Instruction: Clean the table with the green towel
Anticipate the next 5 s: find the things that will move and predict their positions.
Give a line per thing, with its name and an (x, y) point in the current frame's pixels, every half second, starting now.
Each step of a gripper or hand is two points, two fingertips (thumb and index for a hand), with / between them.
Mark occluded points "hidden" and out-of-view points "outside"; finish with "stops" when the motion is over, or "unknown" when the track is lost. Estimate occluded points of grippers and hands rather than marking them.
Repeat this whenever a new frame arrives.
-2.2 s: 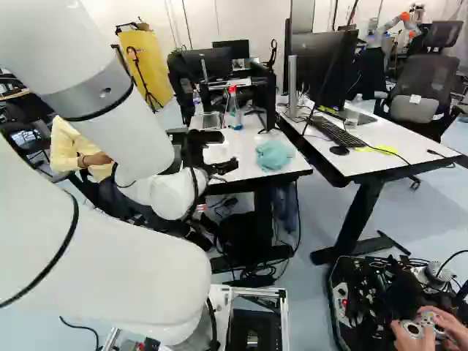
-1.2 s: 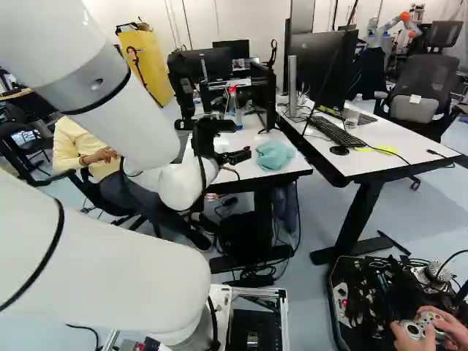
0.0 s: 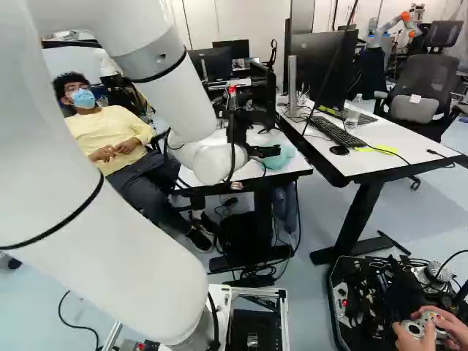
green towel: (275, 155) (275, 155) (275, 155) (275, 155) (275, 155) (275, 155) (276, 155) (277, 154) (277, 152) (275, 146) (268, 143)
black robot gripper: (279, 150)/(256, 143) (288, 147)/(265, 140) (291, 148)/(269, 141) (294, 149)/(271, 142) (295, 154)/(272, 146) (296, 158)/(274, 148) (290, 155)/(278, 150) (286, 153)/(281, 151) (285, 150)/(280, 148) (282, 143)/(278, 142) (276, 139)/(271, 138)
operator hand on the right: (435, 320)/(412, 314) (437, 320)/(413, 314) (438, 321)/(413, 314) (439, 321)/(414, 313) (438, 319)/(415, 313) (440, 316)/(415, 313) (441, 316)/(416, 313) (440, 317)/(419, 312) stops

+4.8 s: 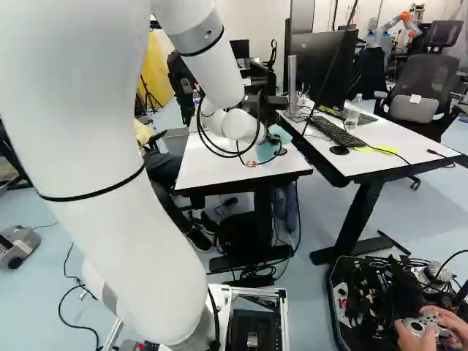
green towel: (272, 143) (262, 142) (255, 141) (248, 138) (244, 136) (243, 139) (243, 142) stops
black robot gripper: (280, 140)/(276, 138) (270, 139)/(265, 137) (263, 137)/(258, 135) (256, 133)/(252, 132) (251, 132)/(247, 130) (250, 135)/(246, 133) (249, 138)/(245, 137) (249, 140)/(245, 139) stops
operator hand on the right: (438, 320)/(420, 311) (436, 318)/(418, 311) (435, 318)/(411, 314) (436, 318)/(412, 313) stops

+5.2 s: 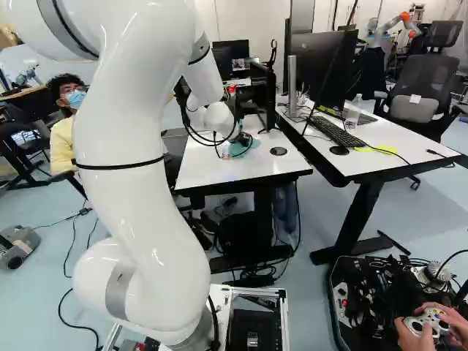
green towel: (243, 145) (236, 144) (227, 144) (224, 146) (225, 148) (228, 149) (231, 146) (228, 145) (220, 148) (220, 151) (227, 150)
black robot gripper: (249, 143)/(245, 141) (242, 141)/(238, 139) (233, 140)/(229, 139) (231, 142)/(226, 141) (232, 145)/(228, 143) (235, 146)/(231, 145) (238, 143)/(233, 142) (235, 141)/(231, 140) (227, 143)/(222, 142) (227, 147)/(222, 146) (233, 146)/(229, 144)
operator hand on the left: (427, 322)/(398, 318) (429, 325)/(400, 318) (434, 327)/(401, 318) (436, 326)/(401, 318) (435, 323)/(400, 318) (432, 321)/(399, 317) (431, 324)/(401, 317) (436, 328)/(402, 317) (439, 331)/(402, 317) (440, 327)/(401, 316) (439, 327)/(401, 316)

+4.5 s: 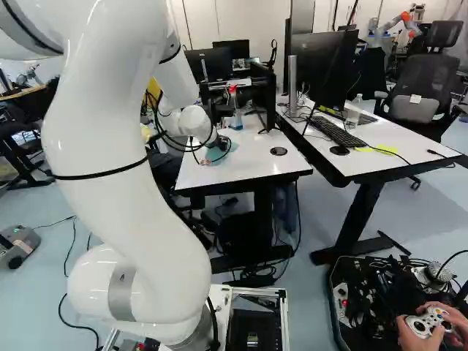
green towel: (220, 151) (227, 150) (230, 148) (227, 147) (219, 152) (220, 151) (223, 150) (227, 148) (235, 146) (242, 144) (244, 145)
black robot gripper: (227, 147)/(222, 146) (233, 146)/(229, 144) (236, 143)/(232, 141) (234, 141)/(229, 139) (226, 144)/(221, 143) (226, 144)/(222, 143) (230, 143)/(225, 142) (234, 142)/(230, 140) (241, 140)/(237, 139) (248, 138)/(244, 137) (249, 140)/(245, 138)

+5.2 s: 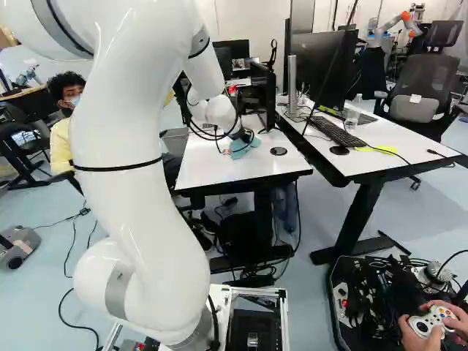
green towel: (244, 146) (244, 146) (244, 147) (244, 147) (244, 146) (239, 142) (231, 145) (229, 148) (230, 149) (236, 145) (238, 142)
black robot gripper: (249, 140)/(245, 139) (249, 142)/(245, 140) (249, 143)/(245, 142) (249, 143)/(245, 142) (249, 142)/(245, 140) (245, 137)/(241, 136) (237, 140)/(233, 139) (235, 143)/(231, 142) (236, 144)/(232, 142) (243, 141)/(238, 139) (244, 138)/(239, 136)
operator hand on the right: (445, 320)/(420, 307) (444, 320)/(420, 307) (444, 320)/(420, 307) (446, 317)/(420, 307) (447, 313)/(420, 308) stops

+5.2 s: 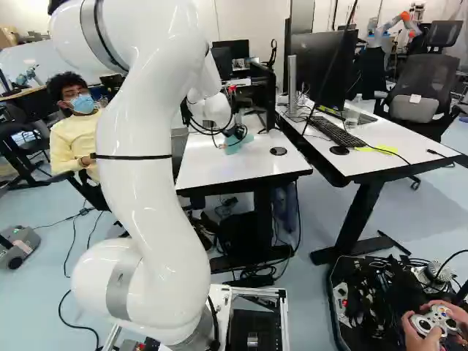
green towel: (237, 141) (228, 142) (225, 146) (229, 148) (231, 149) (227, 149) (223, 149) (223, 149) (224, 149) (234, 147) (246, 144)
black robot gripper: (243, 137)/(238, 135) (233, 137)/(229, 136) (230, 141)/(226, 140) (235, 144)/(231, 142) (237, 144)/(233, 142) (233, 143)/(229, 142) (230, 142)/(225, 141) (231, 142)/(226, 140) (232, 141)/(227, 140) (241, 140)/(237, 139) (253, 139)/(249, 137)

